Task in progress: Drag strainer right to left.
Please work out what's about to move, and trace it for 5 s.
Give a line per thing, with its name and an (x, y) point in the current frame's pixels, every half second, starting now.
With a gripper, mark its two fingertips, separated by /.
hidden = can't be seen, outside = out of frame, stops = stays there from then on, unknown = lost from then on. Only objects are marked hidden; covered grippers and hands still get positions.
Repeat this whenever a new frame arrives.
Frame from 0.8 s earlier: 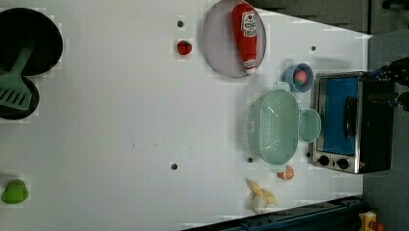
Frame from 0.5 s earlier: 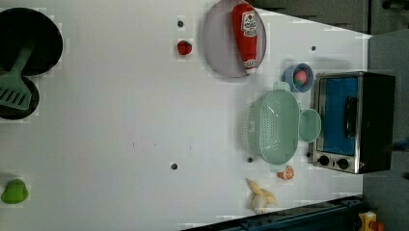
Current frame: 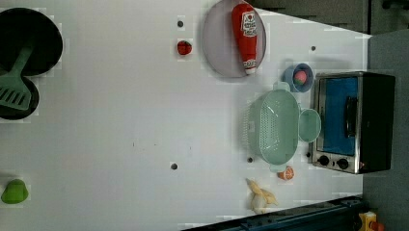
green oval strainer: (273, 127) (273, 127) (273, 127) (273, 127) (270, 126) (259, 126) (240, 127) (224, 124) (209, 120) (190, 118) (168, 117)
black robot gripper: outside outside (281, 118)/(290, 143) (271, 107)/(275, 133) (260, 112)/(261, 137) (244, 116)/(245, 140) (223, 119)/(226, 144) (206, 116)/(209, 141) (189, 110)/(192, 136) (169, 106)/(172, 133) (146, 105)/(149, 132)

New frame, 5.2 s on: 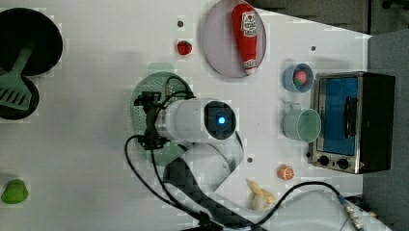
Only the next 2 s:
green oval strainer: (160, 119) (153, 125) (148, 129) stops
black robot gripper: (140, 107)/(142, 135) (153, 116)/(161, 145) (161, 121)/(173, 152) outside outside

